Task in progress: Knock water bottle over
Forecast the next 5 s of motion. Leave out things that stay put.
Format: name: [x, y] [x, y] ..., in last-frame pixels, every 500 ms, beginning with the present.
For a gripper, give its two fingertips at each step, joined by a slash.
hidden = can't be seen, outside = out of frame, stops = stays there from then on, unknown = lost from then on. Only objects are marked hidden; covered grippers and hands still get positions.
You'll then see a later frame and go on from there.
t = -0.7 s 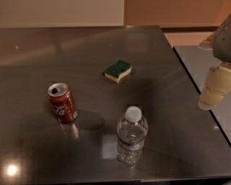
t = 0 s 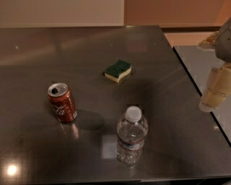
clear plastic water bottle: [132, 136] [132, 136] [132, 136] [132, 136] [132, 136] [132, 137] [131, 138] [131, 132] [137, 112] [144, 95] [146, 92]
robot gripper: [198, 47]/[204, 109] [191, 52]/[202, 118] [172, 64]/[191, 136] [155, 73]/[175, 150] [138, 83]/[160, 166] [124, 97]/[144, 170] [115, 115]/[124, 154] [115, 113]/[122, 143] [122, 93]/[127, 122] [128, 78]/[134, 106] [129, 81]/[139, 108]

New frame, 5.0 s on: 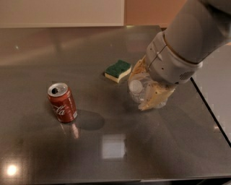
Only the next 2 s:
clear plastic water bottle: [146, 92] [145, 93] [144, 94] [143, 97] [141, 105]
robot gripper: [129, 81]/[139, 108] [127, 88]/[140, 112] [125, 91]/[141, 113] [123, 91]/[145, 116] [118, 86]/[154, 125]

